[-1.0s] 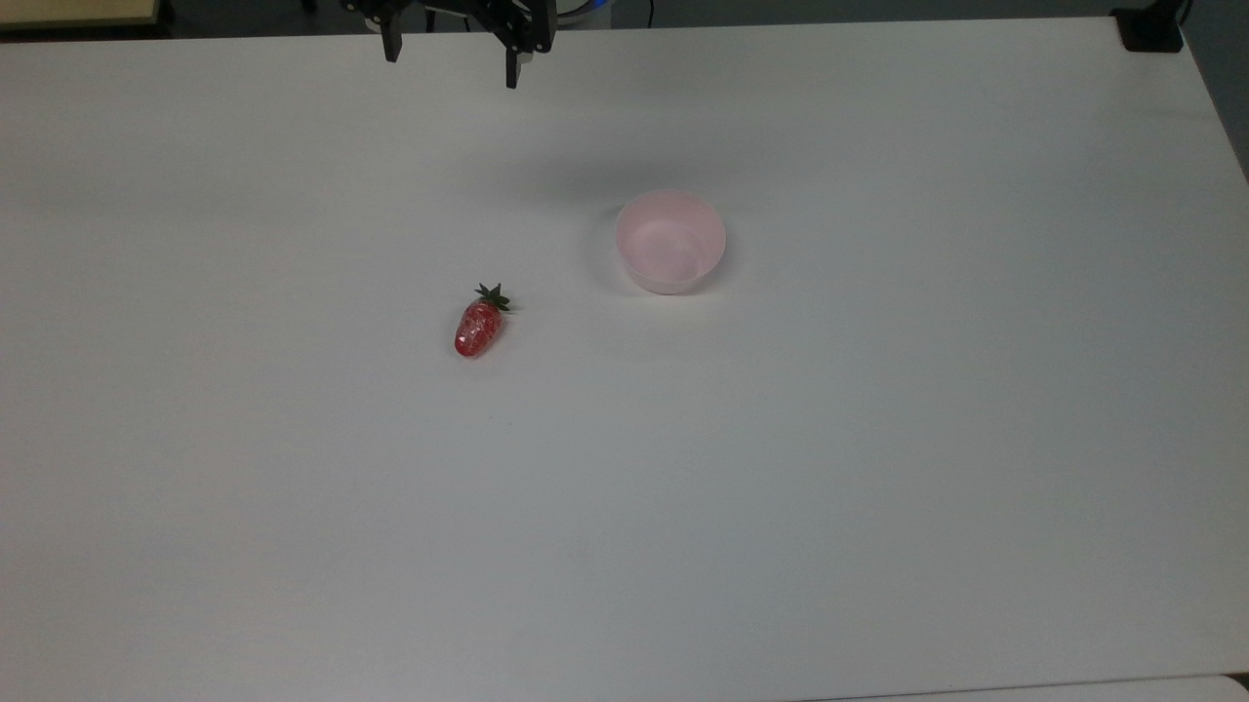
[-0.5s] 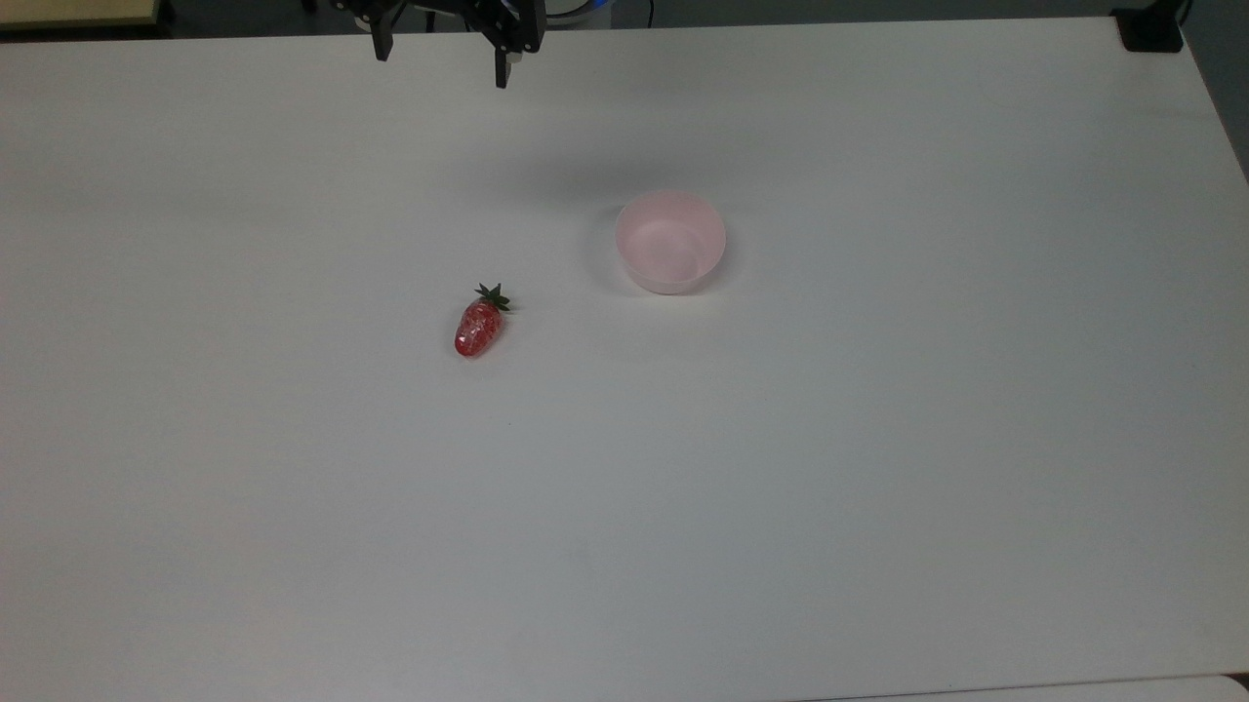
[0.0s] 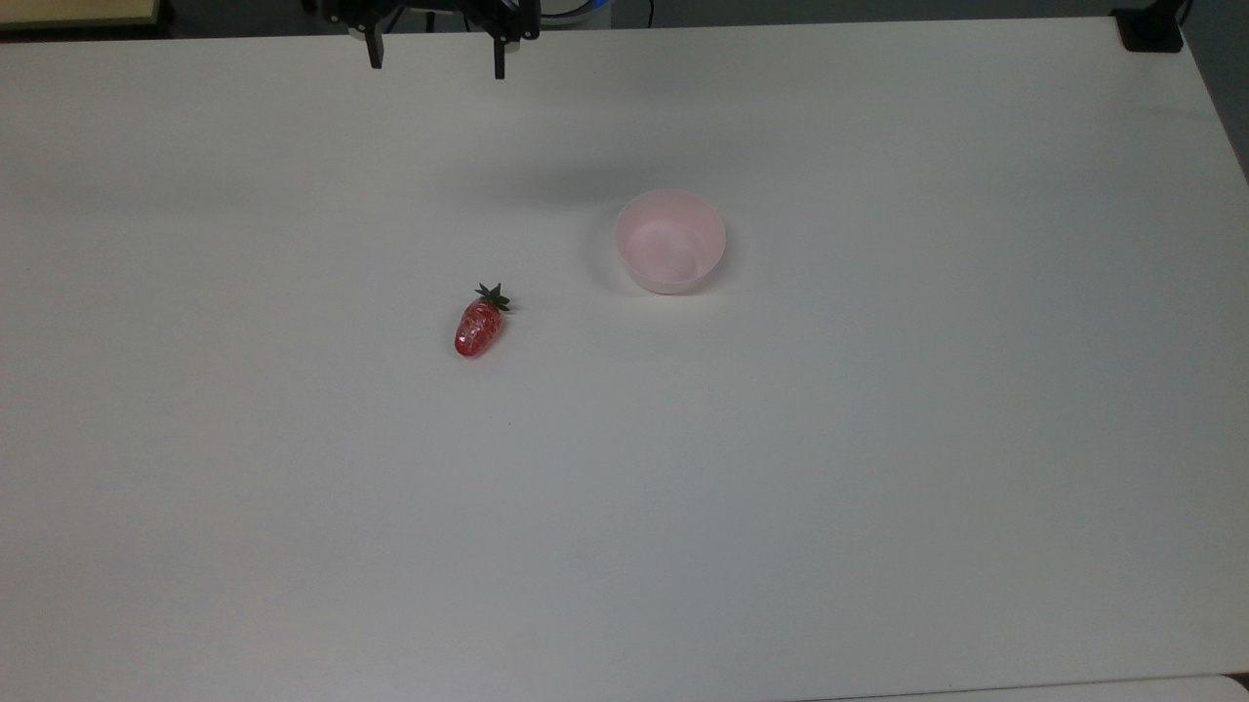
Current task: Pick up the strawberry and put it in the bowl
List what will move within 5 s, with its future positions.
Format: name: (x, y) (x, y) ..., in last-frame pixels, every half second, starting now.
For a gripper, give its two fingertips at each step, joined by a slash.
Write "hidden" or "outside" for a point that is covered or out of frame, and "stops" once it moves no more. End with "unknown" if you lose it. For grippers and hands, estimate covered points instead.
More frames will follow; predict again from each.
red strawberry: (482, 322) (482, 322) (482, 322) (482, 322) (482, 322) (481, 322) (502, 313) (606, 233) (665, 240) (651, 247) (648, 248)
black robot gripper: (377, 66)/(500, 78) (353, 107)/(464, 126) (372, 203)/(461, 230) (394, 280)/(476, 311) (430, 305)/(508, 342) (451, 322)/(500, 345) (478, 316)/(522, 334) (582, 241)/(629, 250) (636, 230)/(696, 238) (606, 214)/(696, 228) (525, 109)/(629, 138)

